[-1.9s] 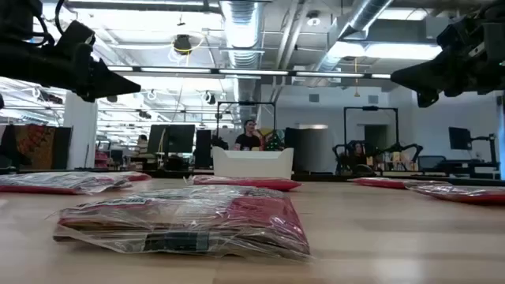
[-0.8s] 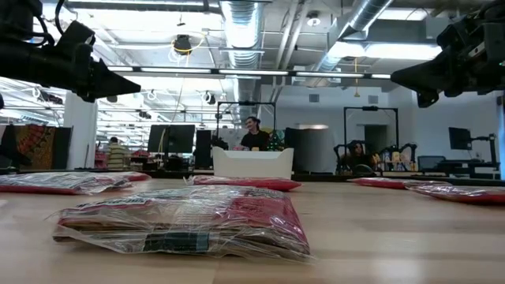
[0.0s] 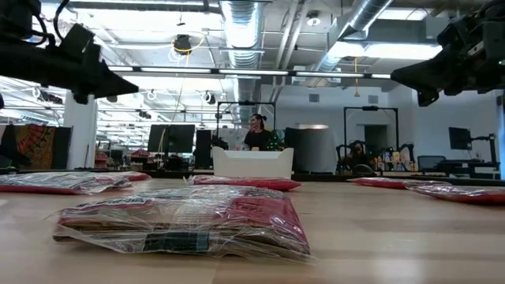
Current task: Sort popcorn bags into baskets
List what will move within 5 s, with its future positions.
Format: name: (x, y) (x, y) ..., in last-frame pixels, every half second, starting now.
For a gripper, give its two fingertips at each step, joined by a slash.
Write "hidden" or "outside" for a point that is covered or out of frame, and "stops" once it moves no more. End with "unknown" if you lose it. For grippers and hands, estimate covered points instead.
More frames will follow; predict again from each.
red popcorn bag: (120, 177) (120, 177) (120, 177) (120, 177) (118, 177) (112, 176) (106, 176) (143, 153) (151, 140) (152, 168) (153, 179)
robot's left gripper: (137, 89)/(137, 89) (121, 95)/(122, 95) (120, 102)/(128, 103) (132, 111)/(140, 112) (120, 138)/(124, 139) (92, 165)/(100, 174) (94, 189)/(94, 189) (154, 125)/(154, 125) (170, 89)/(170, 89) (156, 114)/(156, 113) (161, 163)/(156, 161)
robot's right gripper: (393, 76)/(391, 79) (386, 83)/(385, 85) (389, 95)/(391, 98) (374, 96)/(381, 105) (367, 113)/(379, 122) (355, 124)/(366, 132) (347, 128)/(358, 134) (326, 105)/(332, 114) (280, 103)/(288, 115) (247, 105)/(257, 113) (260, 112)/(272, 118)

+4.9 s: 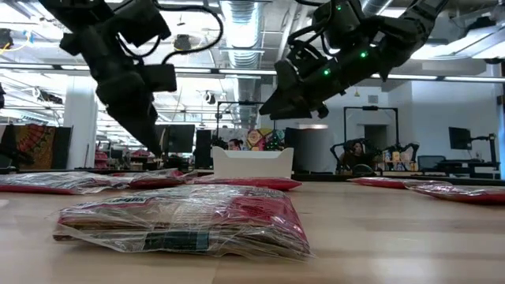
red popcorn bag: (152, 179) (155, 179) (159, 171) (175, 137) (190, 126) (183, 164) (187, 171) (190, 178) (186, 181) (176, 183) (165, 184)
red popcorn bag: (245, 183) (249, 184) (251, 184) (251, 184) (251, 184) (256, 184) (270, 184) (284, 184) stops
robot's left gripper: (161, 154)/(157, 151) (152, 190)/(153, 197) (149, 194)/(149, 194) (182, 101)/(182, 101) (200, 32)/(200, 32) (200, 28)/(200, 28) (153, 140)/(146, 132) (148, 198)/(143, 198) (180, 147)/(180, 147) (182, 88)/(181, 87) (183, 151)/(152, 149)
robot's right gripper: (260, 112)/(271, 118) (260, 113)/(272, 119) (261, 114)/(272, 120) (250, 89)/(256, 101) (257, 76)/(261, 92) (237, 75)/(243, 90) (253, 92)/(262, 103) (252, 93)/(261, 104) (253, 98)/(262, 111) (254, 104)/(263, 117) (254, 105)/(264, 117)

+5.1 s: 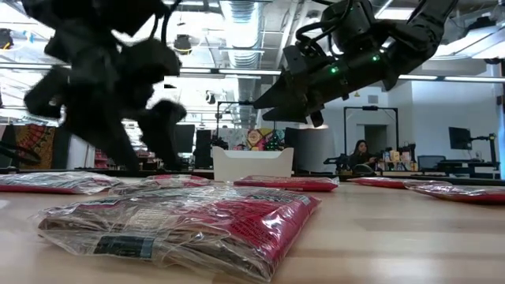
red popcorn bag: (163, 185) (190, 182) (201, 181) (181, 182) (170, 182) (171, 182) (178, 182) (178, 181) (186, 167) (192, 148) (216, 125)
red popcorn bag: (286, 184) (298, 184) (305, 184) stops
robot's left gripper: (179, 169)/(141, 173) (177, 219)/(162, 231) (170, 204)/(170, 204) (176, 101)/(176, 101) (170, 95)/(170, 95) (181, 152)/(168, 155) (166, 196)/(163, 197) (173, 187)/(173, 187) (184, 159)/(184, 159) (193, 125)/(193, 125) (192, 66)/(190, 64)
robot's right gripper: (255, 105)/(264, 118) (254, 104)/(263, 117) (254, 103)/(263, 117) (251, 107)/(255, 114) (212, 130)/(220, 133) (245, 121)/(254, 122) (247, 113)/(255, 116) (239, 147)/(243, 147) (215, 182)/(221, 166) (207, 153)/(211, 146) (239, 106)/(239, 106)

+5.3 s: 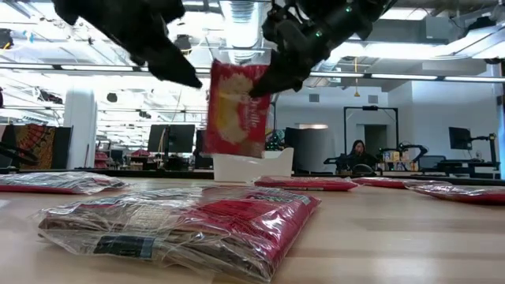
red popcorn bag: (238, 110) (238, 108) (237, 86) (221, 43) (224, 15) (228, 37) (248, 74) (259, 90) (258, 91) (257, 99) (253, 125)
robot's left gripper: (205, 85)/(199, 75) (230, 87)/(229, 83) (230, 71)/(230, 71) (201, 27)/(201, 27) outside (206, 15)/(206, 15) (205, 69)/(206, 66) (224, 69)/(224, 65) (247, 72)/(245, 70) (242, 84)/(242, 84) (244, 118)/(244, 119)
robot's right gripper: (254, 94)/(254, 94) (254, 89)/(254, 90) (255, 79)/(258, 84) (287, 42)/(289, 58) (250, 33)/(254, 49) (247, 36)/(247, 37) (277, 69)/(277, 70) (284, 80)/(284, 81) (284, 80)/(284, 81) (284, 78)/(289, 84) (286, 76)/(292, 85)

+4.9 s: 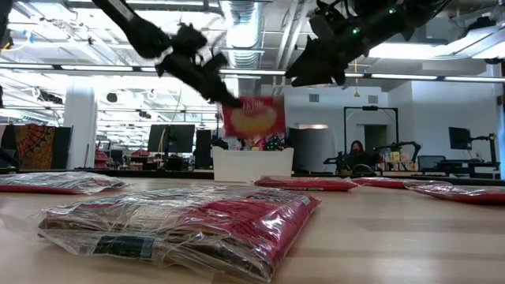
red popcorn bag: (253, 118) (250, 148) (247, 154) stops
red popcorn bag: (305, 184) (305, 184) (305, 184) (305, 184) (305, 184) (305, 184) (305, 184) (305, 184) (305, 184) (305, 184) (293, 160)
robot's left gripper: (242, 104)/(242, 104) (239, 138)/(239, 139) (237, 143)/(238, 143) (233, 144)/(235, 146) (237, 141)/(240, 144) (233, 121)/(236, 124) (216, 107)/(216, 103) (212, 120)/(212, 117) (211, 125)/(211, 122) (207, 133)/(208, 130) (208, 133)/(210, 124)
robot's right gripper: (286, 75)/(293, 84) (287, 74)/(291, 80) (287, 74)/(290, 78) (287, 74)/(290, 78) (287, 74)/(290, 78) (295, 87)/(298, 90) (328, 145)/(330, 145) (335, 157)/(348, 161) (330, 178)/(345, 187) (331, 183)/(334, 185) (307, 135)/(307, 135)

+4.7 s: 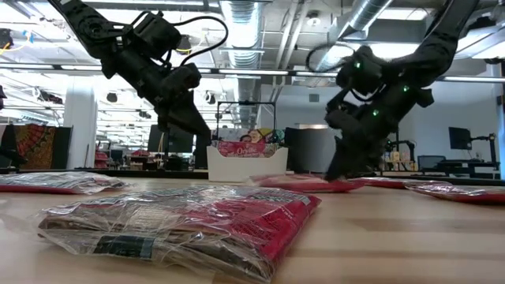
red popcorn bag: (307, 183) (284, 144) (286, 135) (284, 127) (276, 118) (266, 107) (256, 97) (253, 91) (256, 88) (257, 88) (250, 98)
robot's left gripper: (207, 133)/(208, 130) (214, 128)/(216, 115) (228, 129)/(230, 122) (246, 133)/(248, 127) (244, 129)/(244, 128) (213, 110)/(213, 110) (213, 96)/(212, 96) (216, 91)/(215, 91) (232, 87)/(229, 82) (233, 81)/(233, 81) (225, 85)/(225, 85)
robot's right gripper: (325, 178)/(325, 178) (306, 109)/(306, 109) (301, 93)/(302, 93) (299, 88)/(299, 88) (293, 78)/(294, 80) (284, 59)/(290, 68) (268, 75)/(274, 83) (263, 77)/(263, 78) (270, 68)/(270, 69) (273, 74)/(274, 75) (282, 71)/(294, 76)

